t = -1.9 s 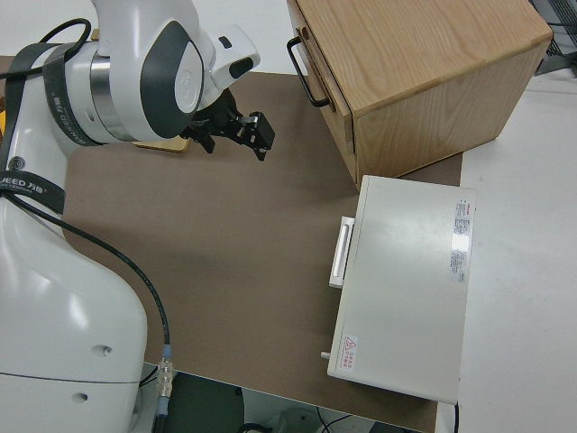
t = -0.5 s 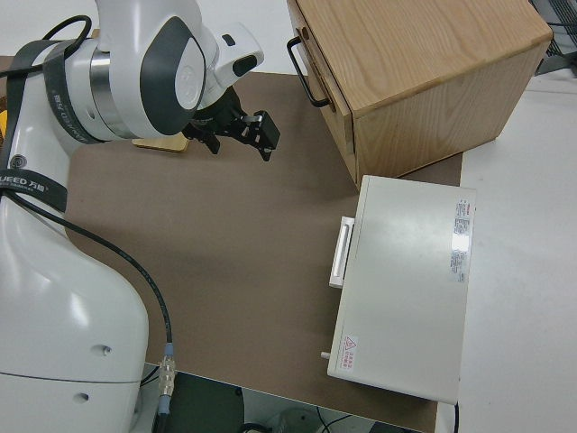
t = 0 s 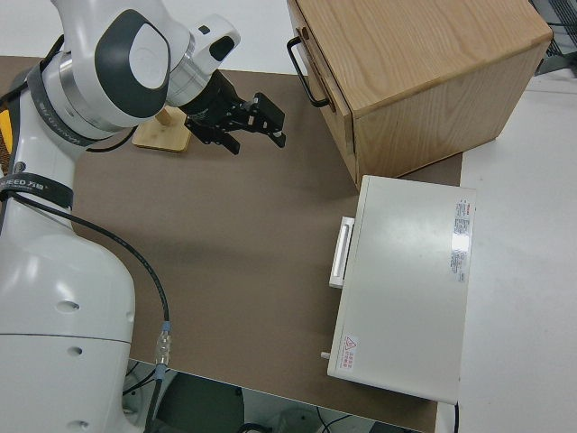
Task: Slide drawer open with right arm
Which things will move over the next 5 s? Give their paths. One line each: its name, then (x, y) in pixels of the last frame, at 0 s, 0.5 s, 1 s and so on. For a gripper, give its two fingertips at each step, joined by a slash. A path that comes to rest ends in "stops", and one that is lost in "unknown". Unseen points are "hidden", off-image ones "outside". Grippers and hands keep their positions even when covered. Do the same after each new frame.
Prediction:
wooden drawer with black handle: (383, 51) (383, 51) (383, 51) (383, 51) (383, 51) (383, 51) (382, 52) (374, 55) (366, 58) (346, 66) (309, 80)
black robot gripper: (281, 146)/(236, 153) (271, 105)/(243, 130) (264, 68)/(252, 109) (272, 66)/(269, 105) (281, 64)/(287, 101) (292, 63)/(298, 98) (301, 62)/(307, 95) (296, 70)/(301, 93) (292, 78)/(296, 92) (274, 89)/(277, 97) (237, 104)/(239, 112)

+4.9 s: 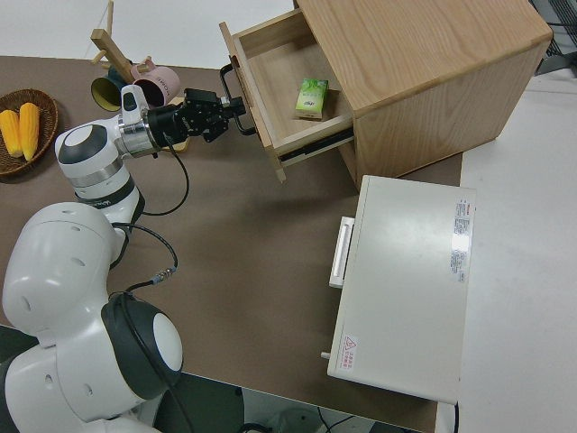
wooden drawer with black handle: (314, 78) (295, 86) (277, 93) (260, 100) stops
green tissue pack: (312, 98) (294, 106) (276, 113) (259, 120) stops
black robot gripper: (242, 102)/(244, 110) (224, 110)/(226, 118) (205, 117)/(208, 125) (188, 124)/(191, 133) (188, 124)/(191, 133) (184, 122)/(189, 134) (162, 109)/(180, 139) (148, 126)/(159, 152) (150, 140)/(145, 158) (161, 153)/(136, 160) (190, 159)/(154, 159)

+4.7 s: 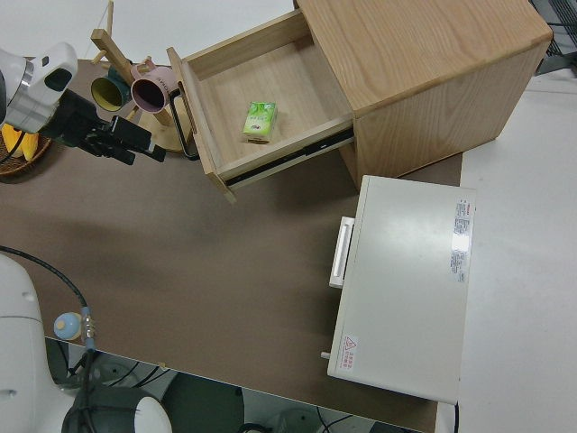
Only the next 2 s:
black robot gripper: (164, 157)/(133, 161) (204, 160)/(165, 158) (243, 162)/(197, 154) (273, 166)/(223, 154) (282, 170)/(232, 158)

